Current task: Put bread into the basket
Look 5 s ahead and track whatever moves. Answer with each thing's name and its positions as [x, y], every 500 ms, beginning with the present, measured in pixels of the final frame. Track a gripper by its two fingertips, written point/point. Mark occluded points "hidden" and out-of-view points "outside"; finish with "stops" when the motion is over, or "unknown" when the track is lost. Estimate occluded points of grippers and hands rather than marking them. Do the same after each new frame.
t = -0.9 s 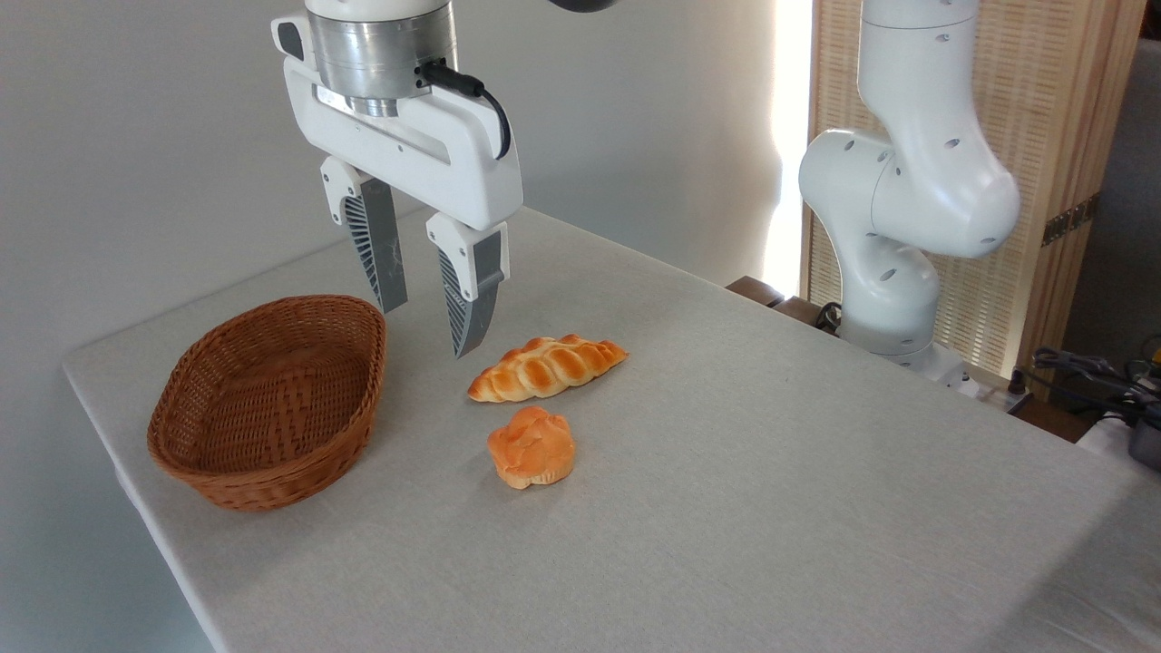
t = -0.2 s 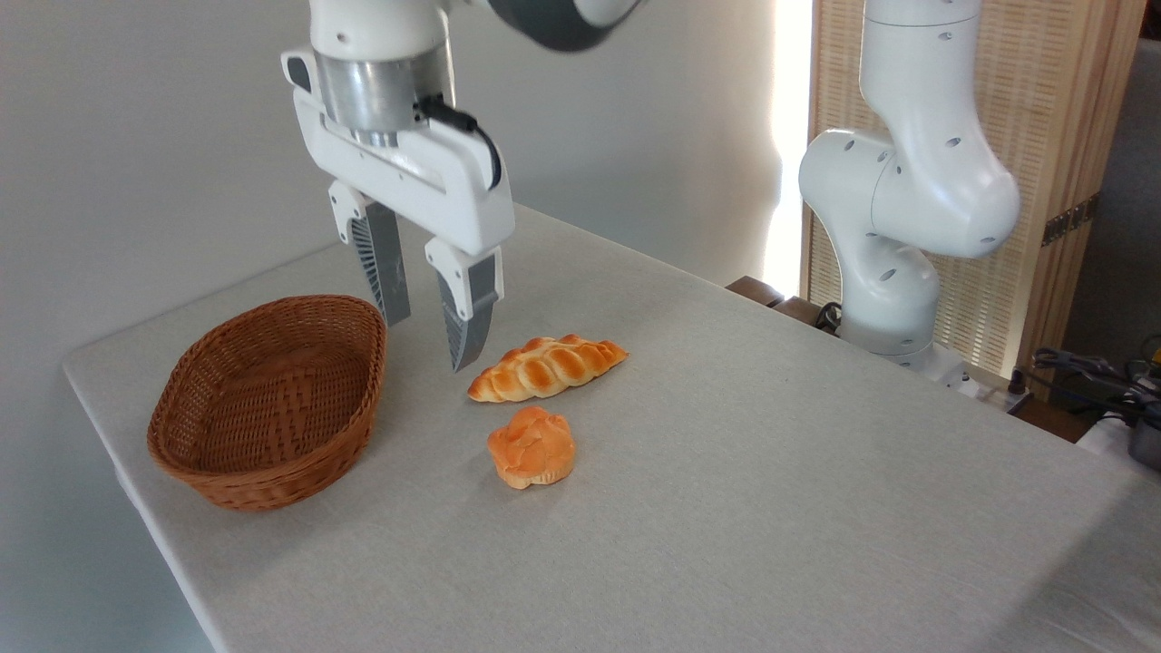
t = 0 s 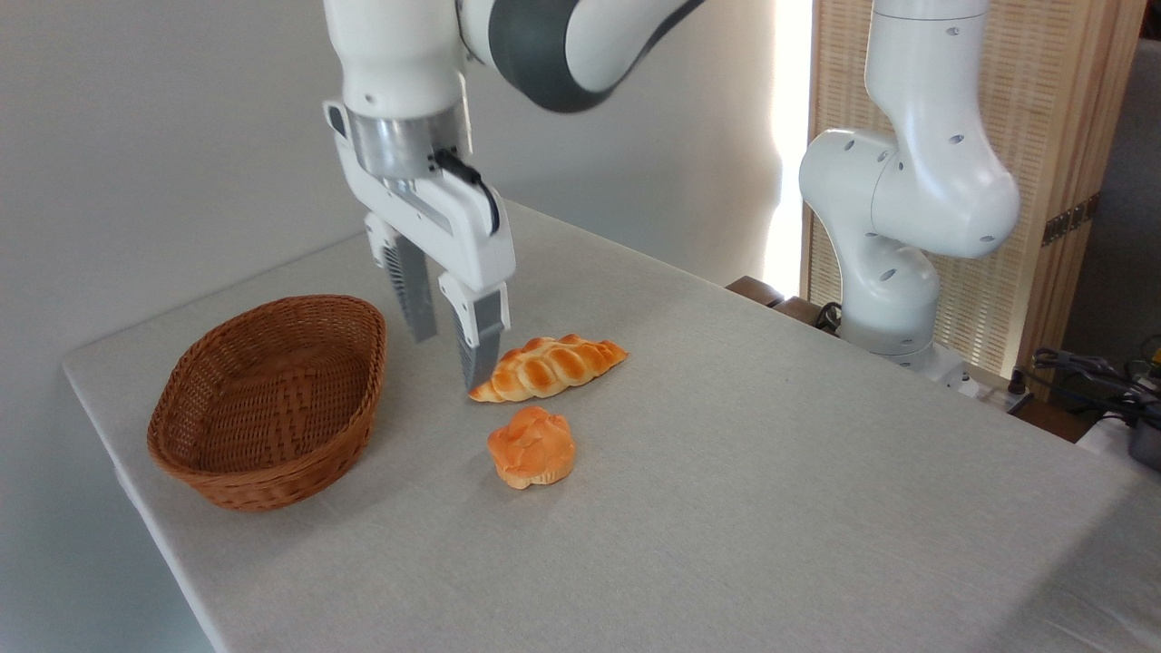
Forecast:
round orange bread bun: [532, 448] [532, 448] [537, 453] [501, 442] [466, 430] [407, 419] [256, 408] [248, 421] [239, 434] stops
white gripper with grey fingers: [426, 337]/[481, 388] [499, 390]/[539, 443] [519, 417]/[550, 459] [488, 411]/[512, 442] [458, 404]/[474, 425] [403, 397]/[414, 410] [250, 385]/[263, 399] [245, 376]/[271, 411] [239, 368]/[280, 424] [319, 331]/[368, 388] [403, 305]/[463, 352]

